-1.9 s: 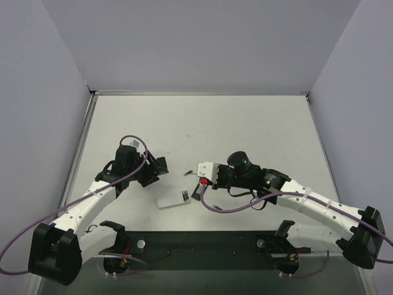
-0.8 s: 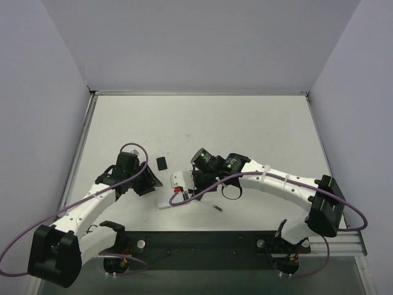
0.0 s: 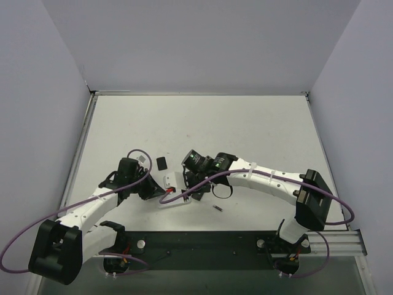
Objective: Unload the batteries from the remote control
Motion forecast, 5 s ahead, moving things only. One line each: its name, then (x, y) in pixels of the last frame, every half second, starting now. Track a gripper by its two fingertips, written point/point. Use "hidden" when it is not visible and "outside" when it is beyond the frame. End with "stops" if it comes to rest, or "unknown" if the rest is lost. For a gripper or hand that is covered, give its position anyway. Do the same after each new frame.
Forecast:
small dark battery: (184, 196) (184, 196) (184, 196) (184, 196) (184, 196) (185, 195) (182, 185) (169, 170) stops
robot's left gripper: (165, 192)/(165, 192) (164, 197)/(164, 197) (166, 197)/(166, 197) (166, 196)/(166, 196) (167, 196)/(167, 196) (167, 195)/(167, 195) (168, 194)/(168, 194) (168, 194)/(168, 194) (162, 182)/(167, 179) (158, 194)/(162, 192) (159, 194)/(162, 192)
robot's right gripper: (196, 191)/(195, 187) (195, 190)/(195, 187) (195, 191)/(195, 187) (196, 190)/(196, 187) (202, 192)/(201, 188) (204, 193)/(204, 190) (206, 189)/(206, 186) (207, 185)/(207, 182) (207, 183)/(208, 180) (207, 182)/(206, 178) (201, 187)/(199, 184)

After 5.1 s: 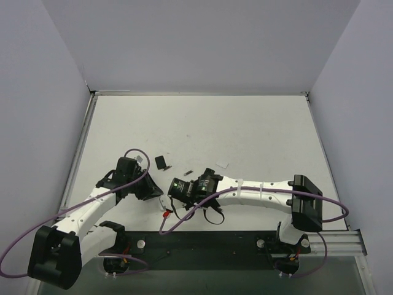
small dark battery: hidden hidden hidden hidden hidden hidden (186, 193) (184, 194) (184, 197) (183, 206) (184, 229)
robot's left gripper: (160, 194)/(162, 192) (165, 199)/(165, 198) (166, 199)/(167, 198) (166, 199)/(167, 198) (166, 198)/(167, 198) (167, 198)/(168, 197) (167, 197)/(168, 196) (168, 196)/(168, 195) (167, 195)/(168, 194) (166, 195)/(167, 194) (165, 190)/(168, 188)

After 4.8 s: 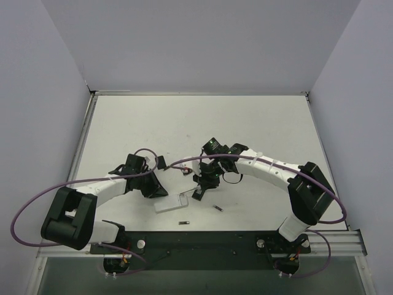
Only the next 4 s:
small dark battery: (184, 222) (185, 238) (184, 235) (179, 218) (177, 211) stops
thin clear-handled screwdriver: (193, 189) hidden (195, 237) (197, 219) hidden hidden hidden (238, 179) (238, 179)
robot's left gripper: (166, 194)/(167, 193) (165, 178)/(171, 174) (160, 173)/(167, 170) (159, 175)/(166, 172) (158, 171)/(167, 168) (155, 164)/(169, 161) (157, 160)/(170, 160) (157, 160)/(170, 160) (162, 146)/(174, 147)
robot's right gripper: (202, 189)/(202, 186) (201, 216)/(201, 213) (208, 241)/(208, 237) (206, 221)/(207, 217) (208, 203)/(210, 200) (229, 180)/(232, 178) (237, 183)/(240, 183) (231, 182)/(247, 181) (228, 151)/(253, 150)

